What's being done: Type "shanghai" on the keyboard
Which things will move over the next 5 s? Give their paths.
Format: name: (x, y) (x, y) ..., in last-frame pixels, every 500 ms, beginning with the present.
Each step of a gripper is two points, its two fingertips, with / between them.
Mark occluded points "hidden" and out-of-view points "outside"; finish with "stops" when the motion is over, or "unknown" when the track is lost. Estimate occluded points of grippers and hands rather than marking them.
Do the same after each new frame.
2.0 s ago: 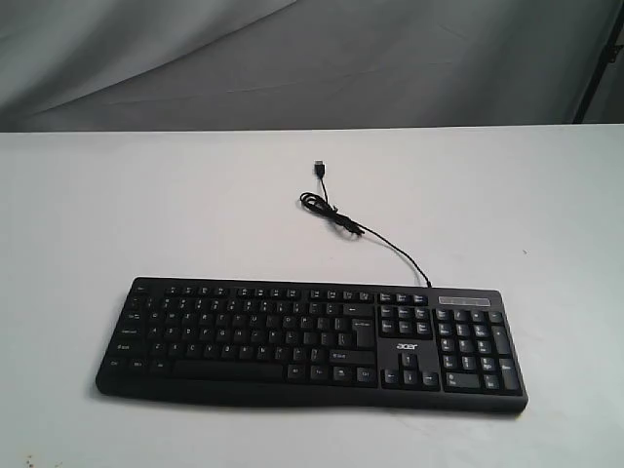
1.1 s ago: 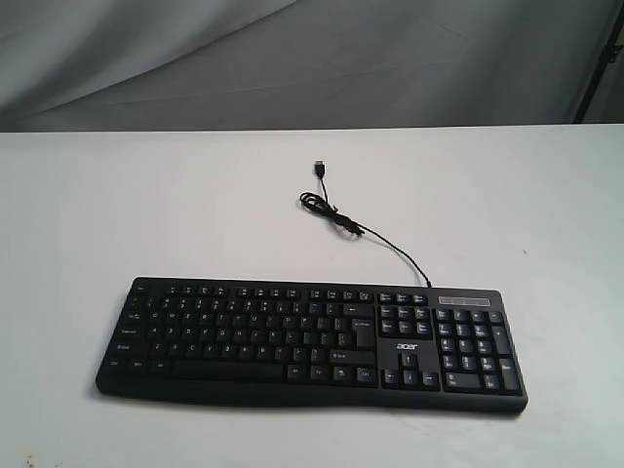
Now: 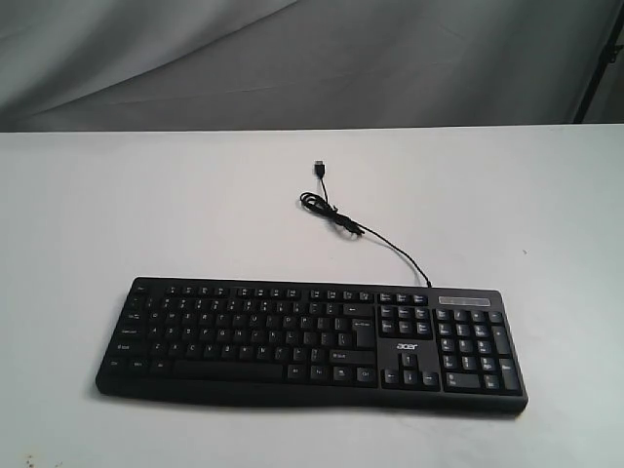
robot's right gripper: outside (614, 100)/(614, 100) (284, 176)/(284, 176) (148, 320)/(148, 320) (157, 328)/(157, 328) (163, 333)/(163, 333) (209, 302)/(209, 302) (228, 323)/(228, 323) (230, 334)/(230, 334) (229, 331)/(229, 331) (146, 317)/(146, 317)

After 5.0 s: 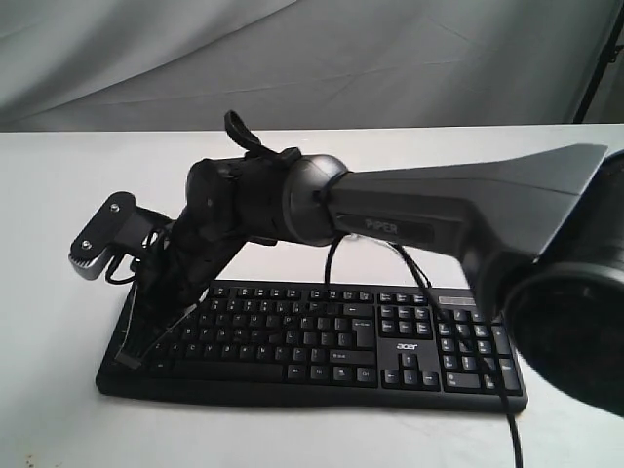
robot's right gripper: (146, 317)/(146, 317) (139, 324)/(139, 324) (145, 332)/(145, 332) (209, 309)/(209, 309) (231, 336)/(231, 336) (232, 344)/(232, 344) (235, 354)/(235, 354) (217, 328)/(217, 328) (216, 325)/(216, 325) (216, 329)/(216, 329) (214, 331)/(214, 331)

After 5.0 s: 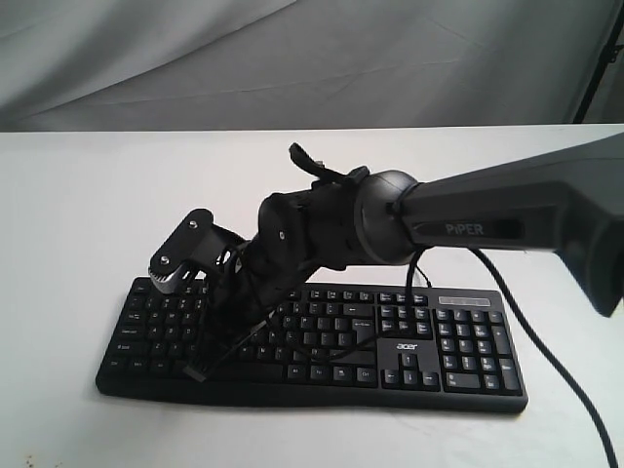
robot's right gripper: (214, 331)/(214, 331) (222, 318)/(222, 318) (227, 324)/(227, 324) (229, 329)/(229, 329) (229, 334)/(229, 334) (157, 301)/(157, 301) (144, 319)/(144, 319) (141, 331)/(141, 331) (147, 318)/(147, 318) (241, 306)/(241, 306) (257, 310)/(257, 310)

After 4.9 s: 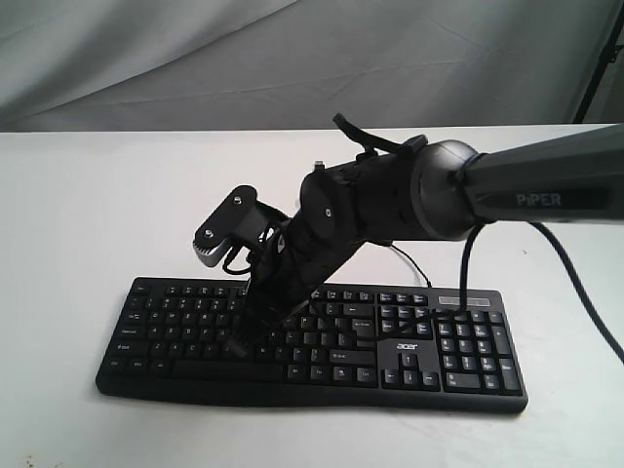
robot's right gripper: (255, 311)/(255, 311) (259, 314)/(259, 314) (265, 319)/(265, 319) (265, 321)/(265, 321) (261, 292)/(261, 292) (299, 123)/(299, 123) outside outside stops

